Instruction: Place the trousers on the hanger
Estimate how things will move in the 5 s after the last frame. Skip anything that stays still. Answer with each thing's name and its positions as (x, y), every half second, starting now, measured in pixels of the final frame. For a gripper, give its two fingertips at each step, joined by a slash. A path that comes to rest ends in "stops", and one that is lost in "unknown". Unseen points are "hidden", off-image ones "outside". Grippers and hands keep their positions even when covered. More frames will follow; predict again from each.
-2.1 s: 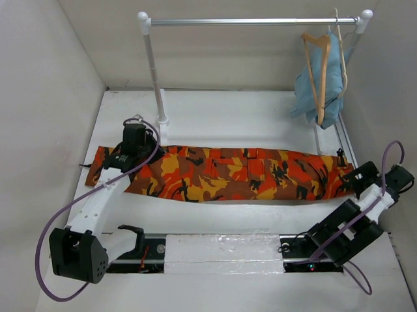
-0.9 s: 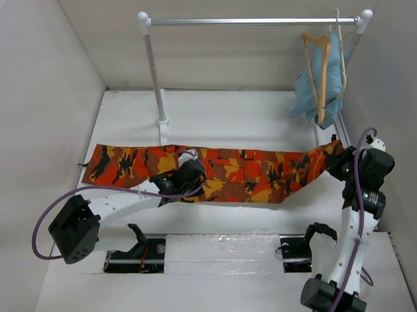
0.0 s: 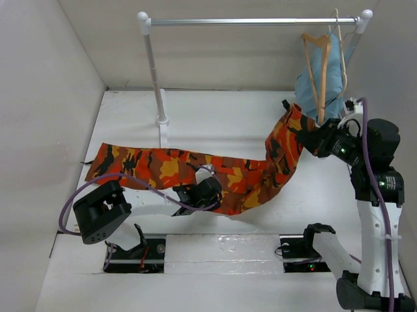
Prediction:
orange camouflage trousers: (205, 173) (202, 173) (218, 185) (202, 191) (191, 197) (189, 203) (192, 202) (205, 179) (202, 177) stops
robot's left gripper: (218, 203)/(220, 203) (231, 203)/(232, 203) (264, 211)/(265, 211) (195, 168)/(202, 164) (125, 155)/(130, 149) (147, 155)/(160, 147) (187, 172)/(200, 166) (188, 197)/(201, 190) (175, 197)/(185, 188) (171, 169)/(184, 160) (246, 154)/(261, 153)
robot's right gripper: (297, 135)/(297, 135) (246, 126)/(246, 126) (258, 116)/(258, 116) (224, 128)/(224, 128) (126, 195)/(137, 181) (225, 161)/(231, 158) (236, 179)/(238, 178) (250, 152)/(250, 152) (255, 148)/(261, 148) (247, 196)/(251, 195) (262, 188)/(270, 187)

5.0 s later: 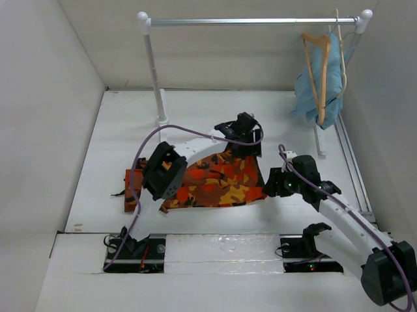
wooden hanger: (318, 73) (318, 73) (318, 73) (318, 73) (318, 73) (318, 73) (318, 73) (318, 72) (316, 70) (318, 64) (303, 94)
robot's left gripper: (246, 157)/(261, 156) (252, 159)/(256, 159) (255, 159)/(265, 159) (218, 167)/(227, 167) (157, 182)/(162, 174) (163, 128)/(164, 127) (232, 132)/(242, 134) (232, 170)/(243, 172) (232, 170)/(243, 172) (246, 136)/(265, 138) (275, 109)/(296, 110)
robot's right gripper: (262, 190)/(270, 189) (265, 197)/(265, 197) (267, 203)/(274, 203) (261, 181)/(261, 181) (250, 200)/(250, 200) (250, 123)/(250, 123) (325, 62)/(340, 61) (314, 93)/(324, 93) (317, 95)/(319, 95) (320, 90)/(322, 90) (306, 120)/(308, 120)

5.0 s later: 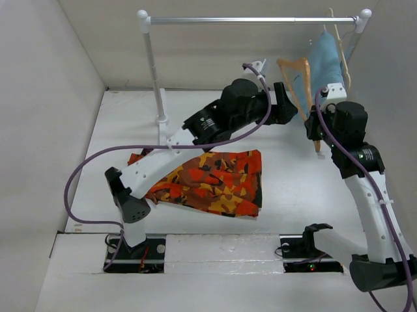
orange camouflage trousers: (197, 181) (197, 181) (197, 181) (197, 181) (197, 181) (197, 181) (199, 180) (207, 179) (235, 171) stops
wooden hanger: (302, 96) (288, 116) (291, 131) (273, 171) (264, 180) (261, 183) (259, 182) (258, 180) (253, 180) (250, 178) (242, 174)
robot's left gripper: (275, 109)/(296, 110) (283, 118)/(304, 118) (291, 122)/(297, 121) (279, 164)/(283, 163) (266, 183)/(270, 183) (260, 187)/(264, 187) (256, 186)/(260, 186) (254, 185)/(257, 184) (246, 185)/(249, 185) (246, 182)/(249, 182) (241, 178)/(243, 178)
robot's right gripper: (306, 120)/(308, 120) (291, 138)/(293, 138) (289, 154)/(290, 153) (290, 178)/(309, 175) (279, 183)/(279, 183) (258, 178)/(266, 178) (249, 178)/(255, 178) (259, 171)/(259, 171) (296, 176)/(296, 176) (290, 170)/(306, 172) (276, 201)/(283, 202)

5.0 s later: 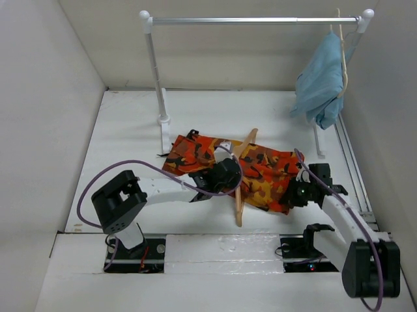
orange camouflage trousers: (237, 169) (233, 165) (237, 163) (241, 169) (241, 173) (237, 168) (232, 156) (235, 148) (242, 129) (267, 96) (282, 99)
wooden hanger: (242, 174) (223, 174) (231, 173) (233, 172) (232, 172) (227, 169) (225, 161) (232, 149) (246, 119) (278, 75) (294, 70)
robot's left gripper: (236, 176)/(239, 176) (219, 177)/(222, 177) (230, 172)/(233, 172) (232, 165)/(235, 165) (232, 164)/(235, 164) (226, 165)/(229, 165) (220, 166)/(224, 165) (209, 139)/(227, 138) (190, 134)/(205, 131) (193, 150)/(210, 147) (194, 154)/(210, 151)
robot's right gripper: (279, 202)/(280, 202) (284, 190)/(284, 190) (285, 185)/(291, 186) (261, 166)/(273, 160) (215, 196)/(226, 190) (216, 190)/(220, 189) (215, 191)/(217, 190) (226, 173)/(228, 173) (235, 136)/(237, 136) (273, 80)/(273, 82) (287, 73)/(287, 75)

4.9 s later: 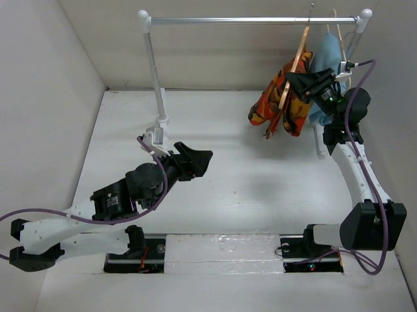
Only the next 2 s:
wooden hanger: (295, 68) (291, 79) (292, 80) (290, 79) (287, 78)
robot's left gripper: (194, 154)/(210, 151) (196, 155)/(213, 152) (196, 154)/(221, 151) (203, 161)/(229, 158) (177, 182)/(199, 174)
robot's right gripper: (287, 72)/(287, 75) (284, 86)/(284, 88) (301, 73)/(313, 78) (298, 111)/(318, 103) (281, 187)/(300, 182)

